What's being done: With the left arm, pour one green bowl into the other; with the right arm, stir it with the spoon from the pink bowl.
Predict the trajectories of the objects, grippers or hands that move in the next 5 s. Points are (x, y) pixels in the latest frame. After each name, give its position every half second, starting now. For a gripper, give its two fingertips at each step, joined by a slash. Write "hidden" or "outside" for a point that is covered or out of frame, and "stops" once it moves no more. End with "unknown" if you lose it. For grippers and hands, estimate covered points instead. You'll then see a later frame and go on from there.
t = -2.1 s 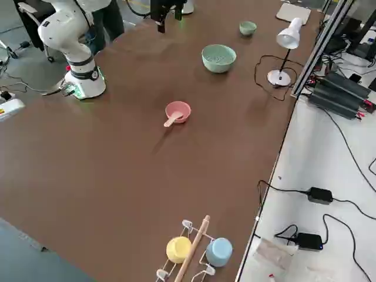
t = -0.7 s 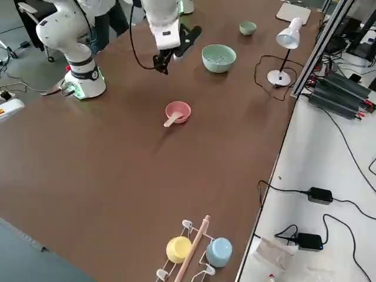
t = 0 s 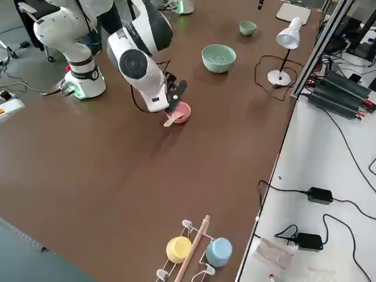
small green bowl: (248, 28) (248, 28) (248, 28) (248, 28) (252, 25) (257, 21) (260, 17) (261, 13) (258, 13) (253, 21) (247, 27)
robot's left gripper: (259, 8)/(261, 4) (254, 17)/(255, 14) (250, 23)/(252, 20) (249, 24)/(251, 22) (249, 25)/(250, 24) (253, 23)/(253, 23) (261, 12)/(261, 12) (262, 2)/(262, 1) (257, 9)/(256, 9) (252, 13)/(252, 12) (244, 23)/(244, 22)
robot's right gripper: (162, 106)/(172, 88) (157, 120)/(166, 102) (159, 131)/(166, 113) (162, 133)/(169, 117) (165, 133)/(170, 118) (166, 129)/(170, 117) (167, 128)/(170, 120) (169, 126)/(171, 119) (169, 125)/(170, 120) stops

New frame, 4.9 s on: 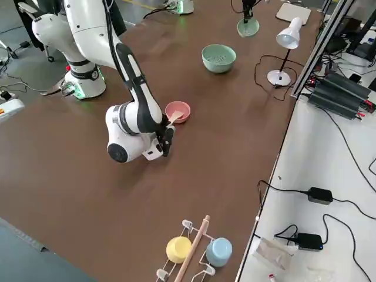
small green bowl: (248, 27) (243, 29) (237, 32) (234, 33) (235, 30) (236, 28) (235, 28) (236, 25) (235, 25) (240, 22) (249, 17)
pale pink spoon: (174, 118) (175, 116) (175, 113) (176, 110) (178, 106) (180, 103) (181, 101) (184, 96) (188, 90) (195, 78) (203, 64)
robot's left gripper: (246, 21)/(245, 21) (237, 27)/(237, 26) (233, 27)/(233, 27) (233, 24)/(232, 24) (234, 22)/(234, 22) (233, 21)/(233, 20) (232, 21)/(232, 20) (232, 17)/(232, 17) (232, 19)/(232, 18) (233, 23)/(233, 23) (245, 14)/(244, 14)
robot's right gripper: (169, 124)/(169, 122) (169, 123)/(170, 122) (169, 120)/(170, 119) (173, 114)/(174, 113) (175, 109)/(176, 107) (177, 106)/(178, 104) (178, 104)/(179, 103) (182, 98)/(183, 97) (187, 90)/(187, 89) (190, 85)/(190, 84) (199, 70)/(200, 69)

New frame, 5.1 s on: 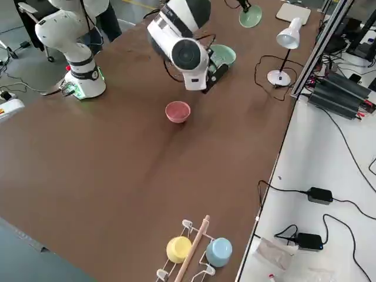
small green bowl: (250, 16) (255, 9) (259, 2) (256, 8) (253, 15) (250, 24) (248, 26) stops
pale pink spoon: (205, 61) (210, 51) (214, 42) (212, 38) (212, 37) (216, 38) (217, 44) (219, 48) (222, 49) (226, 50) (221, 49)
robot's left gripper: (246, 11)/(245, 11) (248, 2)/(248, 2) outside outside (251, 13)/(250, 13) (247, 19)/(247, 19) (247, 22)/(246, 18) (258, 10)/(254, 2) outside outside outside
robot's right gripper: (201, 66)/(202, 65) (213, 48)/(214, 47) (217, 36)/(217, 35) (214, 28)/(215, 28) (213, 25)/(213, 24) (217, 25)/(218, 25) (219, 35)/(220, 34) (219, 41)/(220, 41) (221, 38)/(222, 37) (226, 39)/(227, 39) (222, 45)/(223, 45)

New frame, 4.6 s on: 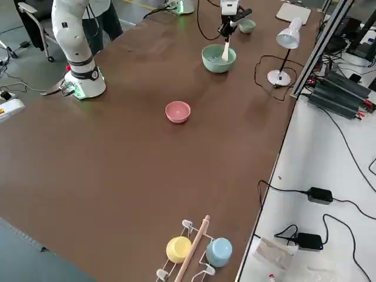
pale pink spoon: (226, 50) (220, 49) (223, 47) (229, 44) (224, 39) (220, 33) (211, 36) (202, 44) (191, 56) (183, 67) (180, 77)
robot's right gripper: (227, 41)/(228, 41) (221, 44)/(222, 44) (221, 38)/(222, 38) (230, 37)/(231, 37) (225, 41)/(225, 40) (222, 22)/(223, 21) (216, 26)/(217, 25) (204, 32)/(204, 31) (189, 49)/(190, 48) (183, 63)/(184, 62) (176, 77)/(177, 76)

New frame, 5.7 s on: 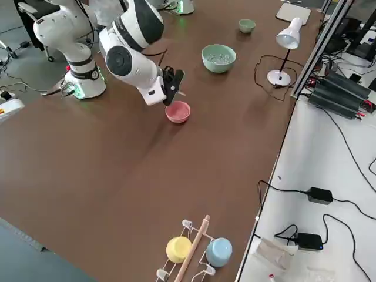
pale pink spoon: (175, 91) (174, 96) (173, 101) (172, 105) (173, 106) (173, 107) (173, 109) (173, 111) (174, 115) (174, 118) (174, 118)
robot's right gripper: (172, 89)/(172, 88) (170, 100)/(171, 98) (170, 102)/(170, 101) (168, 107)/(168, 105) (168, 108)/(168, 107) (169, 110)/(169, 109) (169, 111)/(170, 109) (169, 113)/(170, 110) (169, 119)/(172, 109) (169, 124)/(174, 110) (169, 127)/(174, 110)

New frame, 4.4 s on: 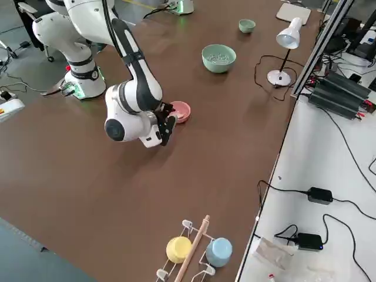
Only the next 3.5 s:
robot's right gripper: (169, 123)/(174, 110) (169, 127)/(174, 110) (170, 129)/(176, 111) (168, 131)/(176, 112) (176, 108)/(187, 89) (182, 70)/(195, 56) (183, 48)/(196, 35) (180, 41)/(193, 28)

